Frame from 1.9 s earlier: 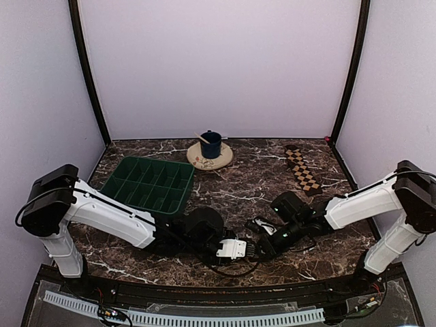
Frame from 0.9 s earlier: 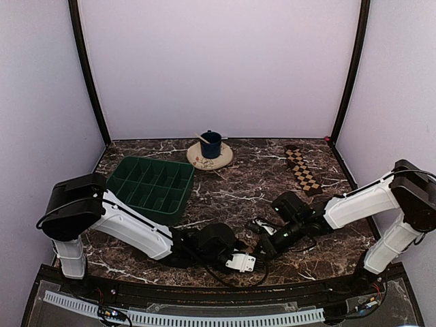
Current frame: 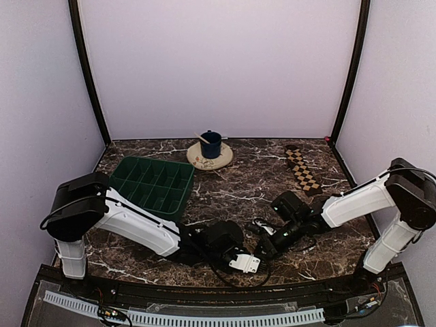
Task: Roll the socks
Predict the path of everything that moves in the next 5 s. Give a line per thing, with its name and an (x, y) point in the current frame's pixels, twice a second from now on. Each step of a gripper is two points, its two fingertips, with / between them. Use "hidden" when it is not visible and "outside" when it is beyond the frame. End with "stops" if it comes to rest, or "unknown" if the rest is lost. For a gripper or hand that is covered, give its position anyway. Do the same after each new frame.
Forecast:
tan sock: (249, 251) (251, 251) hidden (255, 257) (242, 245) (228, 197) (172, 154) hidden hidden (114, 194) (117, 195)
robot's left gripper: (248, 253)/(247, 257) (251, 253)/(250, 257) (250, 254)/(249, 258) (248, 256)/(247, 260) (237, 251)/(237, 254) (221, 191)/(222, 194) (159, 142)/(162, 143) (128, 162)/(131, 164) (112, 175)/(115, 177) (116, 188)/(119, 189) (122, 191)/(125, 192)
robot's right gripper: (251, 262)/(252, 262) (254, 261)/(258, 260) (262, 255)/(268, 254) (270, 245)/(277, 243) (272, 242)/(280, 240) (269, 239)/(278, 237) (260, 231)/(269, 229) (249, 225)/(257, 223) (243, 226)/(251, 223) (240, 225)/(247, 222) (239, 224)/(246, 222)

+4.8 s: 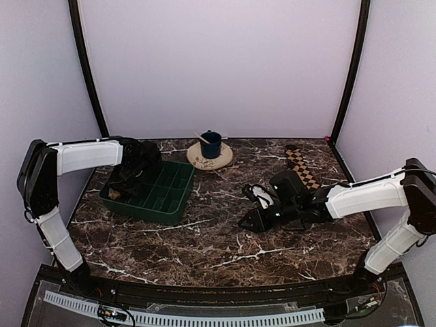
tan sock: (114, 194) (121, 196) (122, 198) (123, 199) (125, 199) (128, 196) stops
brown argyle sock: (302, 170) (302, 170) (302, 170) (302, 170) (302, 170) (302, 170) (302, 170) (302, 170) (302, 170) (302, 170) (285, 183)
robot's left gripper: (119, 189)/(122, 190) (124, 191)/(127, 192) (124, 191)/(127, 192) (126, 197)/(129, 198) (125, 197)/(134, 198) (123, 185)/(133, 185) (143, 155)/(154, 156) (174, 146)/(184, 149) (207, 160)/(216, 165) stops
robot's right gripper: (239, 225)/(246, 222) (239, 224)/(246, 222) (236, 222)/(244, 219) (233, 221)/(241, 218) (231, 222)/(239, 219) (229, 220)/(236, 217) (236, 206)/(244, 204) (282, 166)/(285, 166) (306, 170)/(312, 172) (306, 167)/(311, 170) (304, 175)/(308, 177)

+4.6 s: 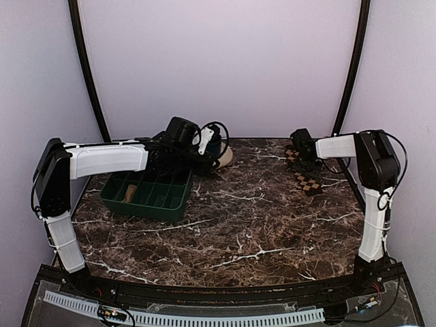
brown argyle sock: (302, 170) (279, 188) (257, 206) (242, 221) (237, 229) (239, 225) (240, 223) (240, 222) (240, 223) (236, 222) (237, 218)
robot's left gripper: (210, 159)/(219, 164) (209, 159)/(219, 165) (213, 161)/(222, 167) (213, 171)/(222, 177) (208, 184)/(217, 190) (202, 183)/(212, 188) (199, 184)/(209, 188) (198, 185)/(208, 190) stops
robot's right gripper: (305, 170)/(311, 173) (300, 178)/(304, 179) (261, 201)/(265, 202) (235, 241)/(240, 240) (237, 225)/(253, 218) (227, 264)/(239, 247) (230, 267)/(238, 251) (233, 262)/(235, 256) (229, 260)/(229, 260) (215, 245)/(215, 245) (233, 209)/(233, 209)

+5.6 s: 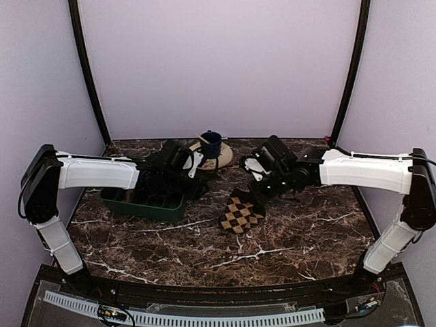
robot's left gripper: (198, 185)/(208, 189) (207, 187)/(216, 192) (217, 200)/(225, 207) (227, 206)/(234, 214) (229, 212)/(236, 220) (225, 213)/(231, 221) (223, 217)/(230, 224) (224, 218)/(230, 225) (222, 222)/(228, 229) (220, 214)/(228, 221) (193, 195)/(205, 201)
robot's right gripper: (252, 193)/(252, 193) (260, 194)/(260, 194) (264, 199)/(264, 199) (264, 200)/(264, 200) (264, 202)/(264, 202) (263, 203)/(263, 203) (266, 205)/(266, 205) (269, 205)/(269, 205) (266, 201)/(277, 198) (255, 210)/(266, 204) (235, 234)/(244, 224)

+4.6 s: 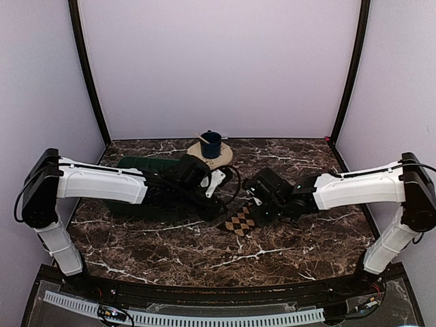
brown argyle sock: (243, 219) (243, 219) (243, 221) (243, 221) hidden (233, 230) (235, 231) (236, 232) (238, 233) stops
robot's left gripper: (218, 204)/(227, 212) (188, 194)/(200, 199) (182, 189)/(195, 193) (181, 189)/(194, 193) (187, 191)/(198, 196) (202, 206)/(210, 215) (213, 226)/(218, 239) (226, 230)/(227, 246) (225, 234)/(224, 248) (223, 238)/(223, 243) (228, 247)/(227, 248)
robot's right gripper: (251, 215)/(262, 208) (234, 236)/(242, 226) (235, 238)/(239, 231) (237, 234)/(237, 234) (237, 242)/(237, 242) (233, 241)/(233, 241) (236, 242)/(236, 242) (237, 244)/(237, 244) (238, 245)/(238, 245) (240, 247)/(240, 247) (242, 248)/(245, 246)

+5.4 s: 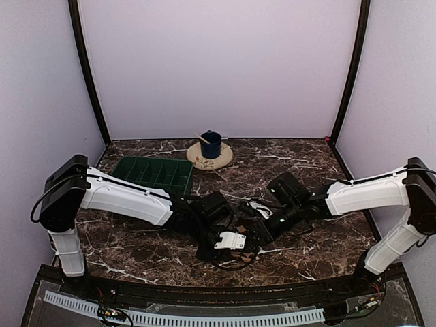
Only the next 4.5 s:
robot's left gripper: (227, 256)/(227, 258) (230, 253)/(230, 254) (233, 249)/(233, 250) (233, 252)/(233, 253) (234, 253)/(234, 253) (234, 253)/(234, 254) (234, 254)/(234, 255) (235, 254)/(235, 254) (234, 250)/(234, 253) (234, 241)/(235, 245)
robot's right gripper: (244, 244)/(249, 241) (255, 233)/(263, 230) (257, 239)/(267, 234) (255, 251)/(266, 241) (248, 261)/(258, 245) (248, 264)/(256, 246) (249, 258)/(255, 241) (250, 252)/(252, 246) (251, 252)/(251, 252) (253, 250)/(253, 250)

